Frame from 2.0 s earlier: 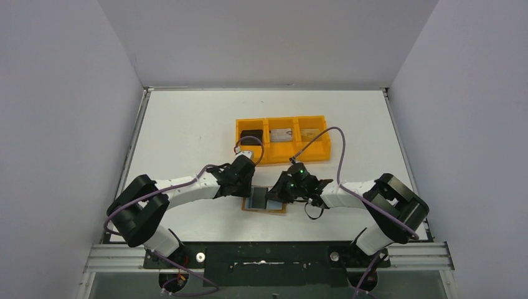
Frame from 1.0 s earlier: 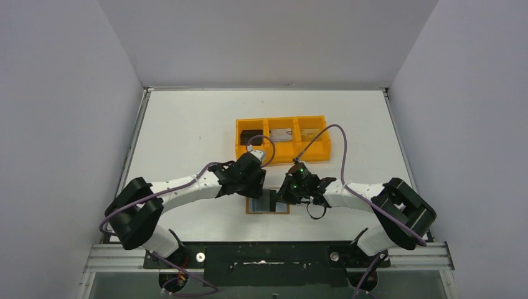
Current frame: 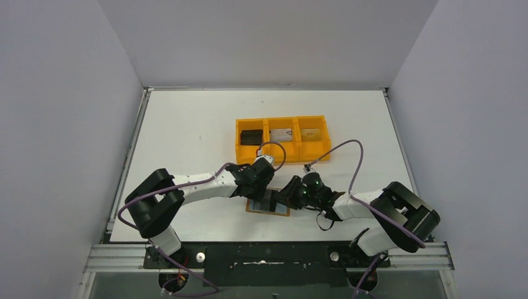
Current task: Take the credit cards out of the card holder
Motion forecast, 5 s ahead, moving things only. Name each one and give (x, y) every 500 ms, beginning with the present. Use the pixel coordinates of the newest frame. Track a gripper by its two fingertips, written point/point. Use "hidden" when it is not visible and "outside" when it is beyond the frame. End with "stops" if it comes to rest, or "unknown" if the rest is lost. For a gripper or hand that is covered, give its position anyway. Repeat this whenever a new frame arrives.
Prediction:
black credit card: (273, 201) (274, 201) (276, 201) (278, 202) (278, 201) (277, 201) (278, 200) (282, 190) (287, 173) hidden hidden
robot's left gripper: (256, 196)/(260, 197) (257, 195)/(260, 197) (251, 195)/(261, 199) (264, 191)/(273, 192) (269, 200)/(276, 201) (270, 201)/(275, 202) (271, 202)/(274, 202) (261, 195)/(269, 195) (207, 163)/(221, 157) (189, 167)/(207, 161) (186, 167)/(206, 160)
robot's right gripper: (274, 198)/(276, 200) (277, 200)/(277, 200) (283, 200)/(283, 200) (284, 201)/(284, 201) (283, 201)/(283, 201) (281, 200)/(282, 200) (279, 200)/(279, 201) (289, 190)/(289, 190) (279, 150)/(279, 150) (256, 132)/(256, 132) (250, 135)/(250, 135)

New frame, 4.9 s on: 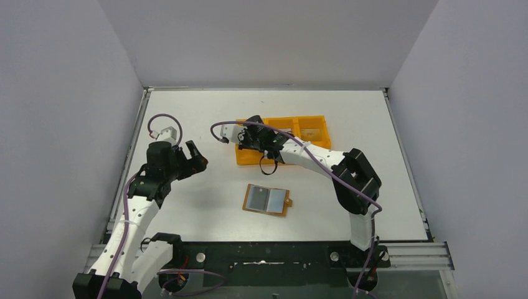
robot's left gripper: (187, 167)/(206, 160) (185, 167)/(205, 160) (185, 167)/(205, 160) (185, 167)/(205, 160) (187, 168)/(206, 161) (187, 169)/(207, 162) (187, 169)/(207, 162) (187, 169)/(207, 162) (214, 179)/(226, 173) (238, 193)/(247, 188) (244, 199)/(252, 194)
robot's right gripper: (251, 135)/(251, 135) (251, 137)/(251, 137) (254, 135)/(255, 133) (250, 131)/(253, 122) (255, 151)/(263, 149) (254, 186)/(264, 186) (253, 194)/(261, 194) (254, 194)/(254, 194) stops

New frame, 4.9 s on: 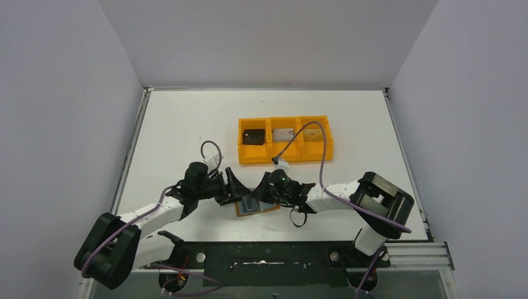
robot's left gripper: (243, 198)/(251, 193) (248, 198)/(255, 194) (255, 197)/(260, 195) (268, 194)/(272, 192) (255, 187)/(261, 186) (253, 192)/(260, 190) (258, 192)/(265, 191) (260, 196)/(268, 195) (260, 196)/(266, 195) (260, 196)/(265, 195) (258, 197)/(262, 196)
robot's right gripper: (252, 194)/(252, 194) (253, 194)/(253, 194) (258, 192)/(262, 193) (277, 187)/(282, 189) (273, 188)/(276, 189) (269, 196)/(272, 197) stops

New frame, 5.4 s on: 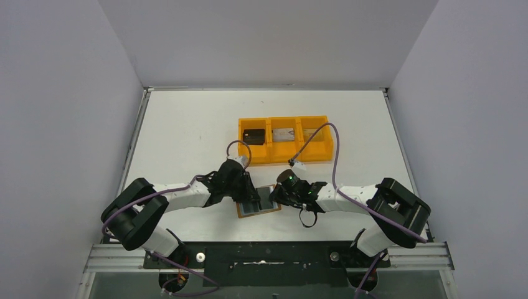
black credit card: (264, 198) (263, 199) (261, 199) (262, 199) (261, 198) (258, 196) (253, 195) (249, 188) (250, 183) stops
robot's left gripper: (259, 199)/(260, 198) (259, 198)/(259, 198) (255, 199)/(256, 199) (257, 201)/(260, 200) (258, 200)/(258, 200) (254, 199)/(254, 199) (249, 196)/(249, 196) (245, 189)/(245, 189) (244, 187)/(244, 187) (247, 184)/(247, 184) (244, 182)/(244, 182)
robot's right gripper: (270, 197)/(271, 198) (271, 198)/(272, 198) (271, 198)/(272, 198) (270, 197)/(271, 198) (270, 197)/(271, 198) (271, 198)/(272, 198) (272, 197)/(275, 198) (264, 188)/(274, 191) (257, 180)/(265, 182) (254, 180)/(257, 181) (255, 181)/(255, 181)

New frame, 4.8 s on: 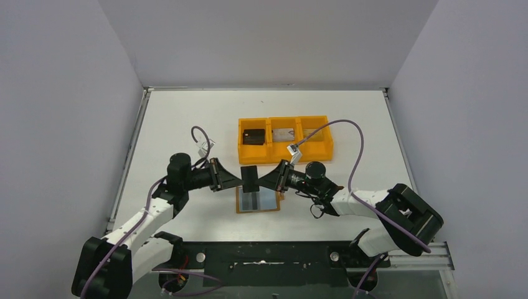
black credit card: (250, 179) (250, 180) (252, 180) (262, 169) (267, 154) (263, 141) hidden hidden hidden hidden hidden
robot's left gripper: (244, 182)/(244, 182) (245, 184)/(245, 184) (241, 186)/(245, 185) (211, 167)/(228, 165) (185, 163)/(206, 159) (180, 164)/(203, 160) (178, 164)/(201, 159) stops
robot's right gripper: (255, 182)/(255, 182) (253, 182)/(254, 182) (255, 180)/(255, 180) (267, 173)/(267, 173) (270, 152)/(270, 152) (260, 142)/(260, 142) (257, 137)/(257, 137) (255, 130)/(255, 130) (255, 130)/(255, 129) (255, 134)/(255, 131) (254, 132)/(256, 126)

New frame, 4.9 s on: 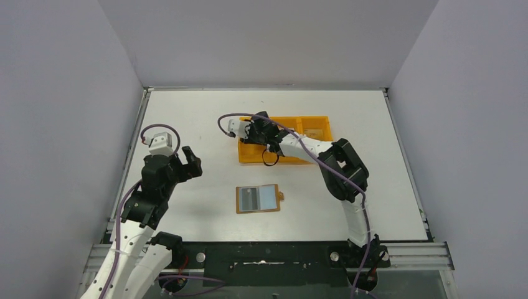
robot's left gripper: (176, 164)/(199, 159) (176, 164)/(199, 159) (176, 164)/(199, 160) (176, 164)/(199, 159) (176, 164)/(198, 159) (176, 165)/(199, 160) (177, 165)/(200, 160) (218, 182)/(228, 176) (230, 187)/(237, 181) (239, 201)/(248, 196) (242, 199)/(250, 195)
robot's right gripper: (254, 133)/(255, 128) (254, 132)/(262, 126) (245, 191)/(253, 190) (246, 197)/(254, 195) (249, 197)/(249, 197) (248, 195)/(248, 195) (247, 194)/(247, 194) (250, 195)/(250, 195) stops

